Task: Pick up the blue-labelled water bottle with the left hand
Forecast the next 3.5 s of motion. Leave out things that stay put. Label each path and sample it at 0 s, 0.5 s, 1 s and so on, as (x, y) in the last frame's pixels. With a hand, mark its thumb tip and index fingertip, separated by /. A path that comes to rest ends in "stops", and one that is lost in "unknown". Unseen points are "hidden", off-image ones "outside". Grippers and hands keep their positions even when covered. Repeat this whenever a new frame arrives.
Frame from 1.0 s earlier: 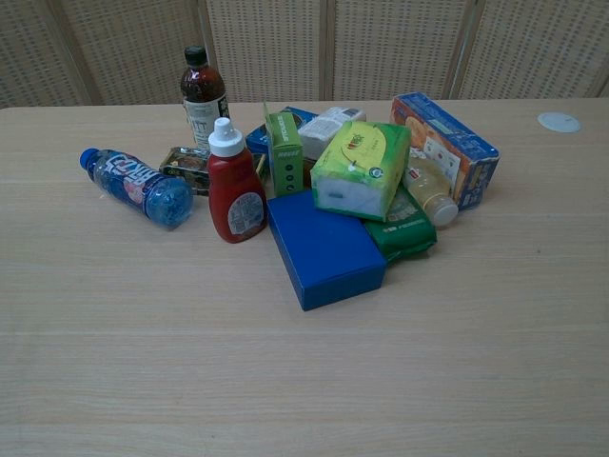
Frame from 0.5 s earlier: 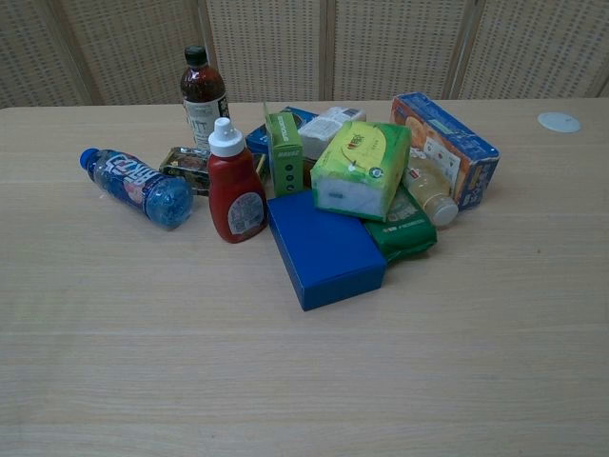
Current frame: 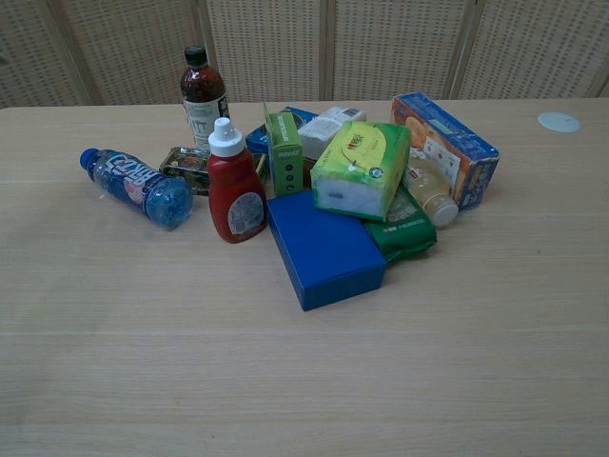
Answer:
blue-labelled water bottle: (139, 188) (139, 188) (139, 188) (139, 188) (135, 193) (131, 163) (124, 129) hidden
five-fingered robot hand: outside (44, 195)/(107, 118) (82, 213)/(146, 146) (99, 224)/(163, 158) (108, 220)/(159, 169) (114, 194)/(151, 139) (109, 163)/(140, 101) outside

